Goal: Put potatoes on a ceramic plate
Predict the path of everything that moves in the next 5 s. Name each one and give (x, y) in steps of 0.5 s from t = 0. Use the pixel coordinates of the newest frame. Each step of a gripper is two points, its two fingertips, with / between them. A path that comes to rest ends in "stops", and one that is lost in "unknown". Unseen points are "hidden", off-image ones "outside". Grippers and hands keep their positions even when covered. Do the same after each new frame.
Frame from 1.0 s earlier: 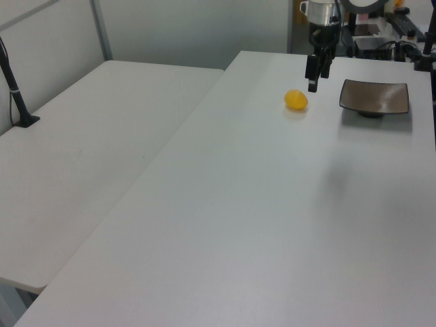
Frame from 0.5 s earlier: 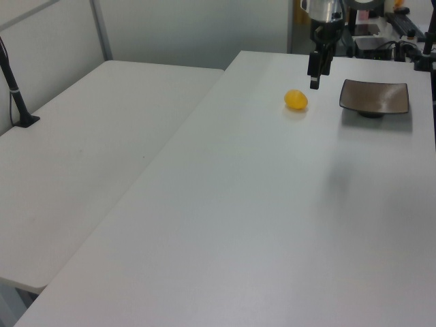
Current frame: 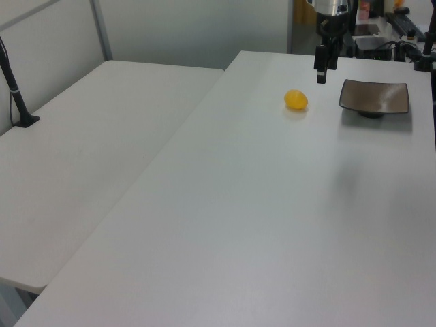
yellow potato: (296, 99) (296, 99) (296, 99) (296, 99) (296, 99) (296, 99) (296, 99) (296, 99) (300, 99) (299, 99) (299, 85)
gripper: (332, 71)/(322, 83) (330, 62)/(317, 74) (322, 52)/(307, 62) (315, 57)/(298, 65) (306, 62)/(286, 69) (303, 77)/(283, 85) (306, 79)/(286, 88) (307, 88)/(288, 98) (306, 93)/(290, 102) (305, 95)/(291, 103) (304, 83)/(291, 91)

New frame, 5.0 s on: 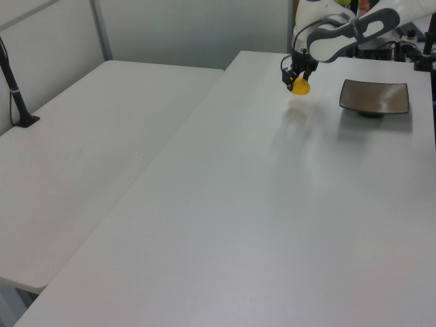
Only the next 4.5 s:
yellow potato: (299, 85) (316, 74) (345, 73) (356, 84) (383, 96) stops
gripper: (304, 83)/(291, 90) (321, 71)/(308, 79) (349, 67)/(338, 78) (359, 78)/(348, 90) (361, 75)/(346, 90) (356, 65)/(340, 78) (339, 63)/(323, 73) (340, 63)/(326, 73) (336, 69)/(323, 80) (331, 76)/(319, 89)

